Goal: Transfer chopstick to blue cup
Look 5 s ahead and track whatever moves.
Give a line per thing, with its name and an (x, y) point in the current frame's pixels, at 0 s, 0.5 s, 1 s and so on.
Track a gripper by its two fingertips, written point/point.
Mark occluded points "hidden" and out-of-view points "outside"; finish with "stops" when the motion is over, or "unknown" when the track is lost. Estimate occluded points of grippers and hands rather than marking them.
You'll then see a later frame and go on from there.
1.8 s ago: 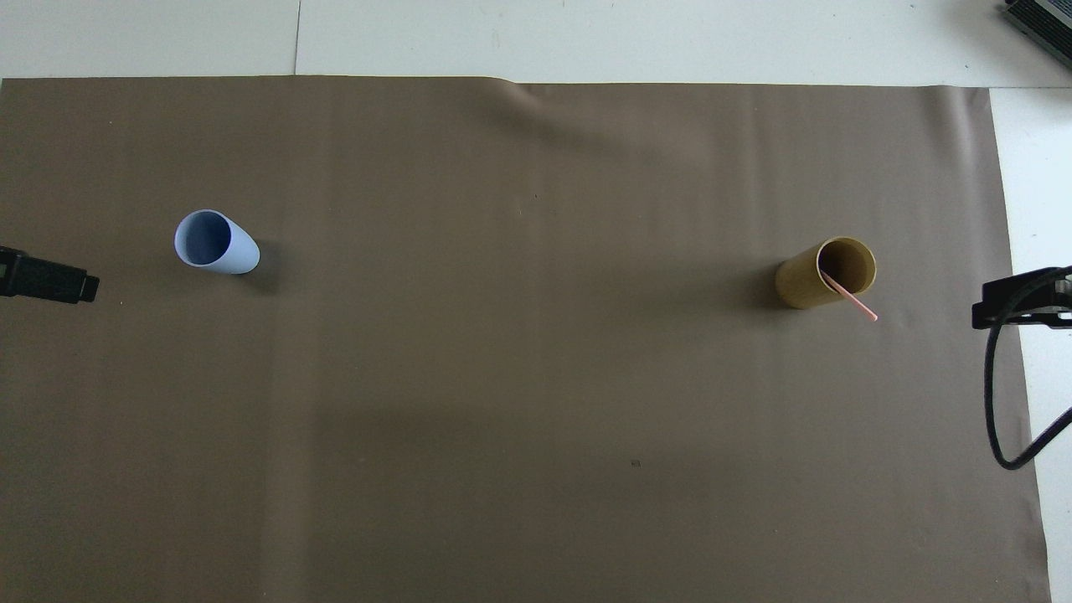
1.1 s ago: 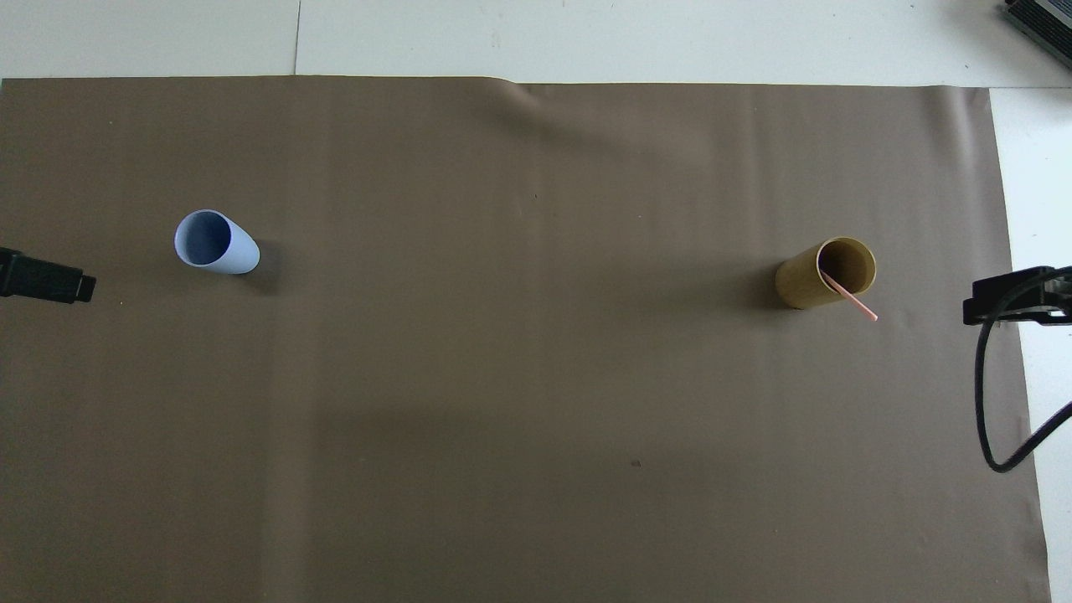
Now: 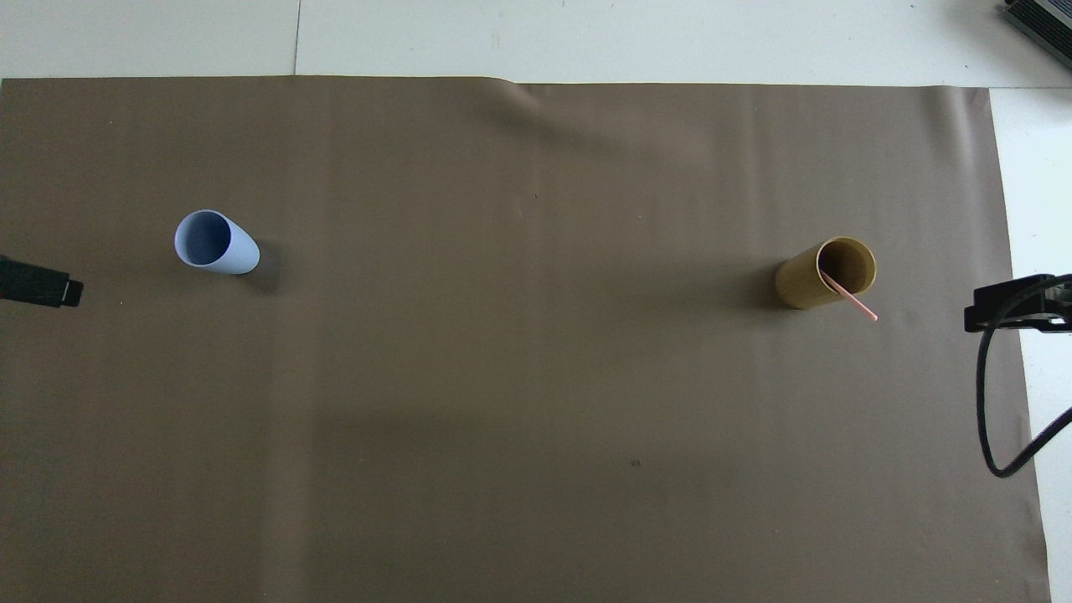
blue cup: (216, 243) (216, 243) (216, 243) (216, 243) (216, 243) (216, 243) (216, 243) (218, 239) (219, 236) (234, 234) (309, 236)
robot's left gripper: (68, 289)/outside (76, 251)/outside (130, 217)/(45, 206) (176, 221)/(104, 212) (200, 227)/(136, 221) (206, 232)/(147, 226) (209, 237)/(151, 232) (204, 235)/(175, 234) (193, 235)/(189, 235) (203, 233)/(199, 233) (325, 238)/(322, 238)

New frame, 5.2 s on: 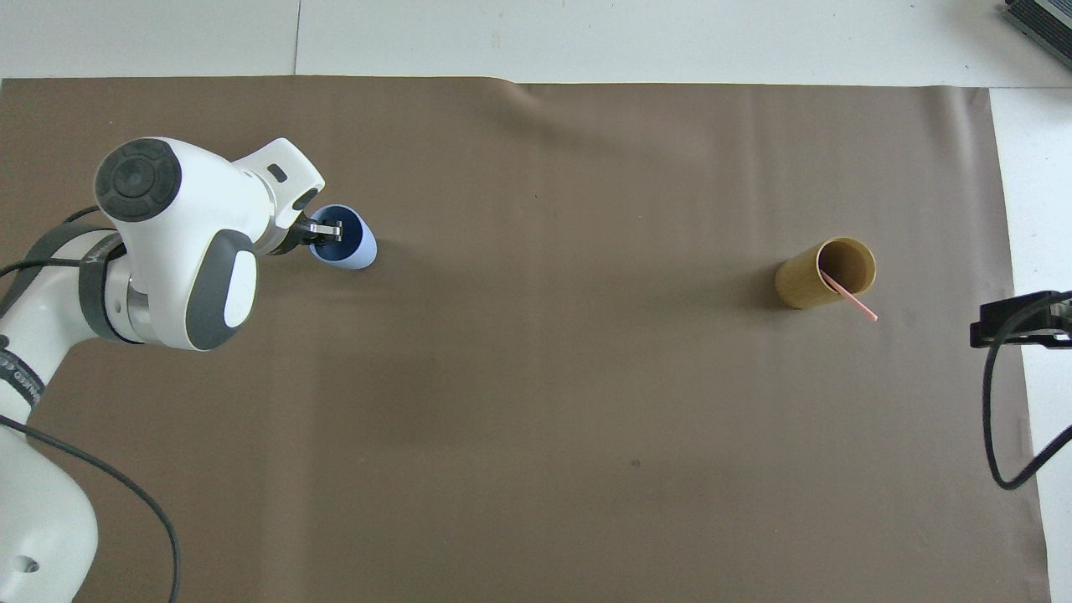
blue cup: (342, 238) (435, 264) (510, 306) (533, 329) stops
robot's left gripper: (365, 246)/(361, 246) (465, 284)/(461, 284) (507, 323)/(503, 323) (518, 329)/(485, 330) (525, 325)/(461, 328) (457, 315)/(386, 318) (276, 265)/(196, 259) (120, 241)/(22, 227) (92, 271)/outside (93, 282)/outside (83, 288)/outside
robot's right gripper: outside/(980, 336) outside/(988, 339) outside/(987, 340) outside/(985, 341) (1038, 334)/(944, 319) (955, 301)/(876, 287) (900, 296)/(831, 283) (901, 310)/(838, 300) (889, 310)/(840, 301) (873, 312)/(847, 306) (866, 312)/(852, 309)

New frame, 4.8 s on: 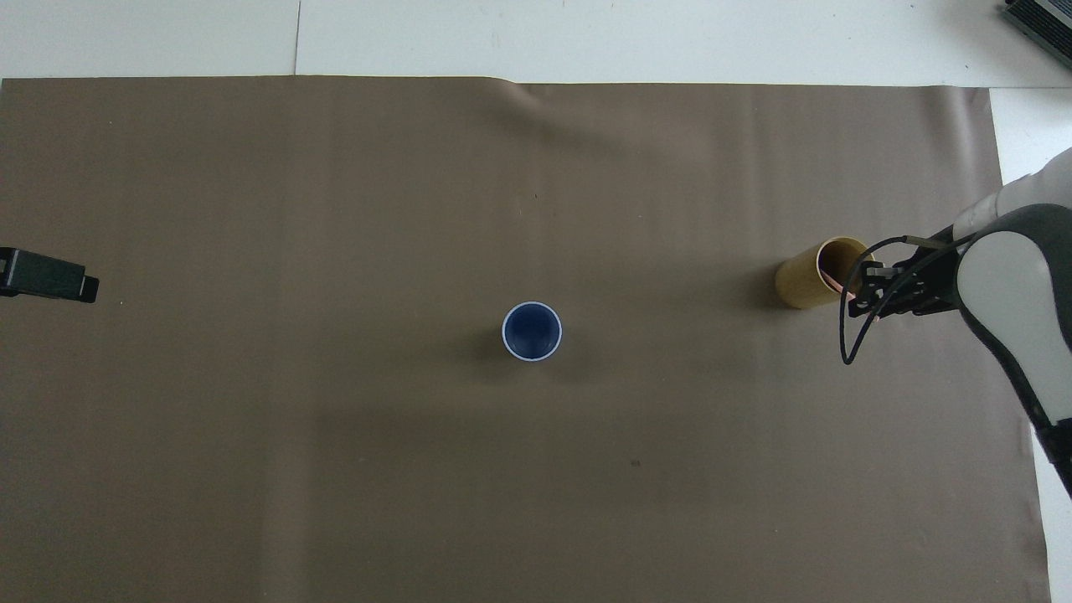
pink chopstick: (842, 291) (841, 290) (843, 289) (855, 292) (892, 313) (898, 328) (651, 330) (615, 324) (564, 328) (540, 335) (535, 339)
robot's left gripper: (86, 288)/outside (63, 289)/outside stops
robot's right gripper: (868, 312)/(851, 309) (862, 311)/(857, 310) (872, 311)/(867, 310) (904, 324)/(898, 323) (952, 353)/(945, 352) (872, 357)/(865, 355) (667, 361)/(661, 356) (570, 344)/(565, 337) (546, 340)/(543, 334) (547, 347)/(543, 341) (535, 352)/(528, 341)

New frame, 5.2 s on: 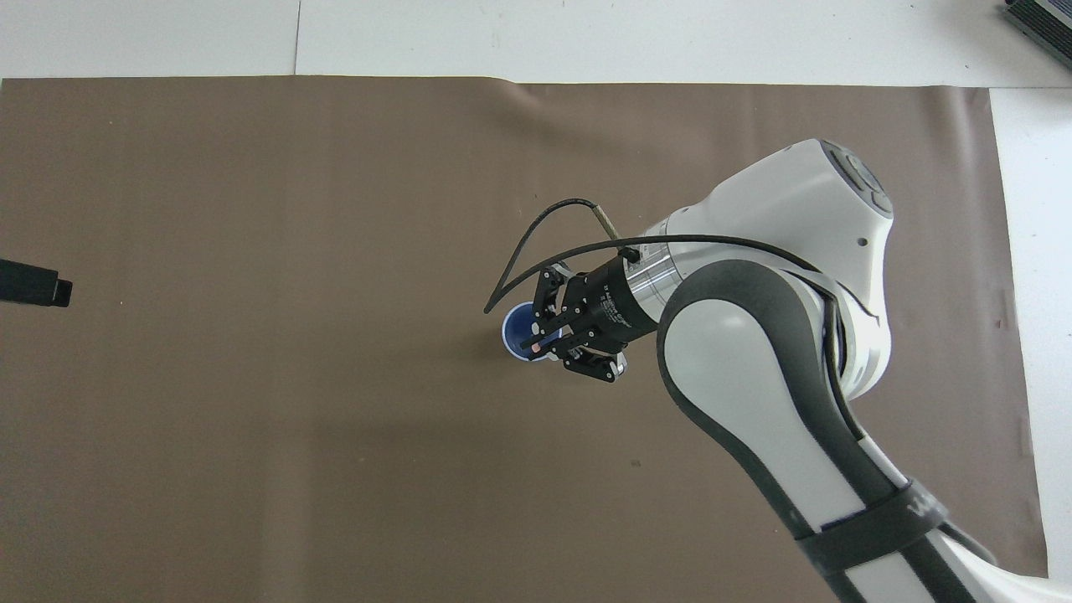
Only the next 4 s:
pink chopstick: (534, 340) (514, 351) stops
robot's right gripper: (540, 359)/(524, 332) (603, 365)/(552, 297) (747, 329)/(674, 283) (838, 290)/(751, 268) (994, 298)/(896, 275) outside/(979, 290) outside/(987, 301) (1064, 318)/(961, 307) (1065, 318)/(963, 307)

